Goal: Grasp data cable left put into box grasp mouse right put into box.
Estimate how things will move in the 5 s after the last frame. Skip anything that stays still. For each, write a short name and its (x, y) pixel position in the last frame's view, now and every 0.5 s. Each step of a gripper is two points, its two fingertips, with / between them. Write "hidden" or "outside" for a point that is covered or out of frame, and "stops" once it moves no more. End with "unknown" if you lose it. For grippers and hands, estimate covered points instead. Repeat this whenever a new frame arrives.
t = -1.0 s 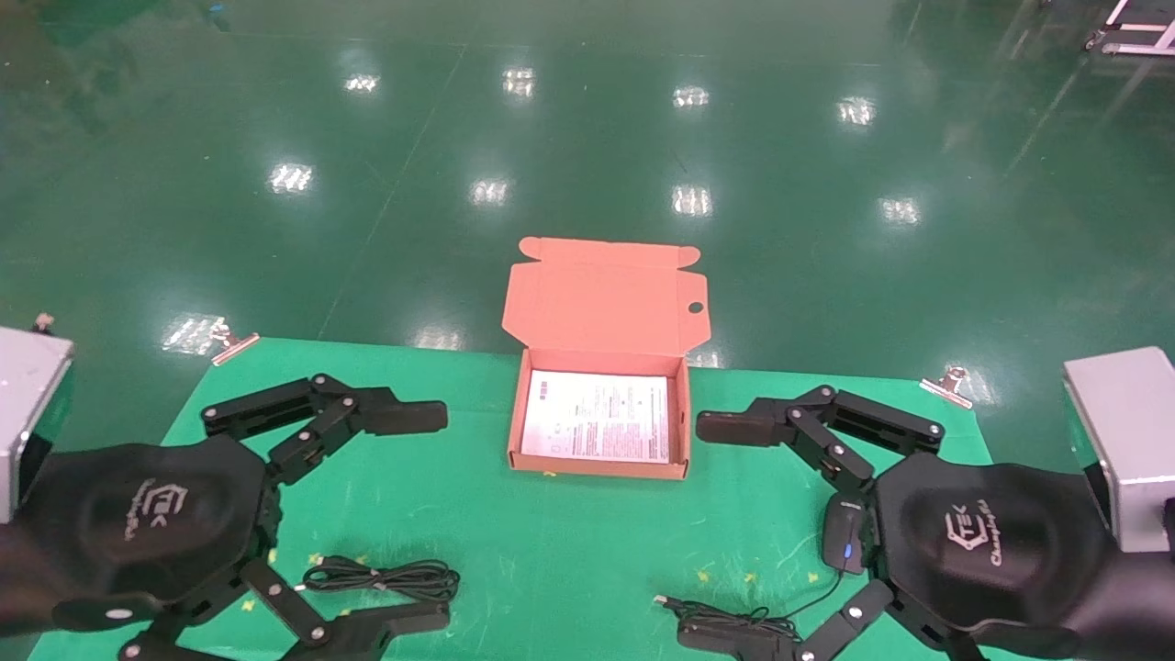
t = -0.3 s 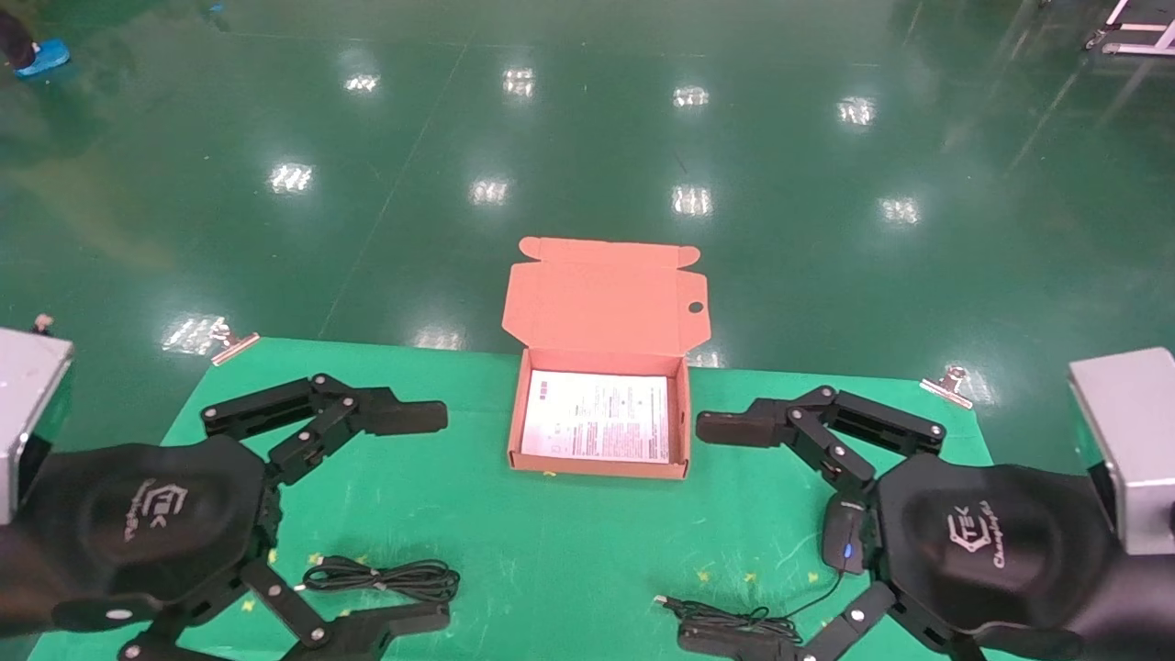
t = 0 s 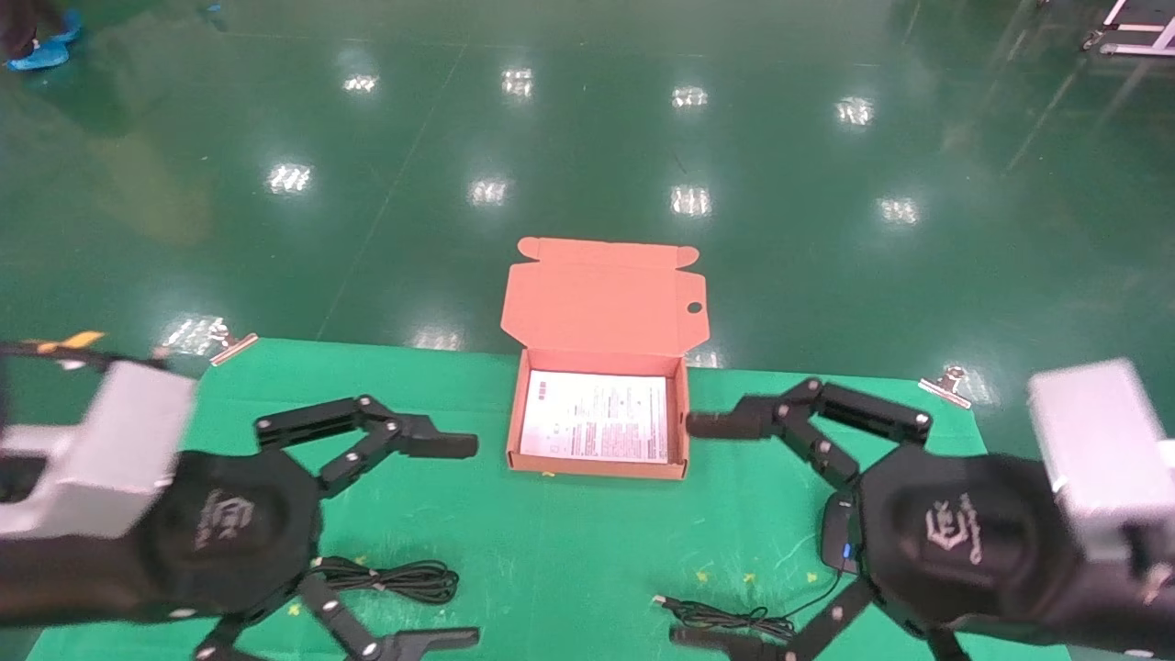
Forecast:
coiled black data cable: (380, 578) (380, 578) (380, 578) (380, 578) (380, 578) (380, 578) (380, 578) (380, 578) (382, 577) (382, 577) (398, 484)
black wired mouse: (846, 531) (846, 531) (846, 531) (846, 531) (846, 531) (846, 531) (846, 531) (846, 531) (846, 531) (846, 531) (793, 446)
robot's left gripper: (465, 621)/(470, 472) (466, 639)/(483, 514) (433, 647)/(464, 549) (393, 650)/(428, 567) (401, 641)/(417, 562) (386, 622)/(397, 549) (374, 623)/(387, 553) (382, 615)/(391, 560) (388, 600)/(392, 575) (391, 589)/(393, 579) (423, 462)/(424, 453)
robot's right gripper: (705, 624)/(706, 471) (760, 656)/(729, 534) (823, 640)/(775, 550) (825, 645)/(782, 564) (801, 651)/(769, 572) (773, 655)/(745, 579) (768, 653)/(741, 581) (762, 645)/(741, 589) (753, 629)/(744, 604) (752, 611)/(749, 604) (776, 402)/(776, 396)

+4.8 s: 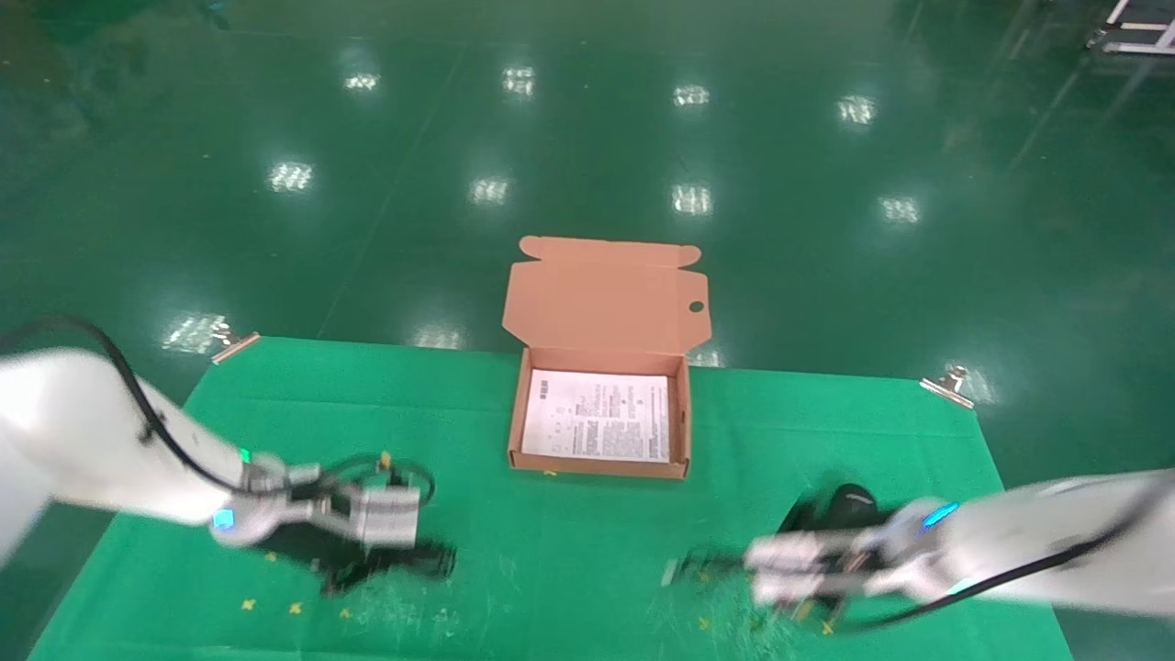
coiled black data cable: (376, 555) (430, 378) (453, 276) (397, 289) (335, 300) (337, 303) (339, 306) (400, 340) (587, 376) (617, 408) (616, 418)
black wired mouse: (848, 521) (711, 332) (640, 253) (628, 311) (579, 331) (576, 361) (572, 390) (580, 408) (576, 411) hidden hidden
robot's left gripper: (406, 532)/(407, 523) (453, 360)/(453, 351) (462, 295)/(462, 286) (390, 310)/(390, 301) (330, 322)/(330, 314) (330, 323)/(329, 314) (336, 326)/(335, 317) (427, 353)/(427, 345) (576, 383)/(577, 375) (608, 401)/(610, 393) (606, 402)/(608, 387)
robot's right gripper: (772, 517)/(771, 512) (726, 244)/(726, 237) (649, 172)/(649, 166) (602, 212)/(602, 206) (564, 256)/(564, 250) (582, 333)/(583, 328) (607, 367)/(608, 362) (633, 357)/(637, 341) (718, 325)/(730, 280) (756, 334)/(777, 263) (757, 338)/(779, 261)

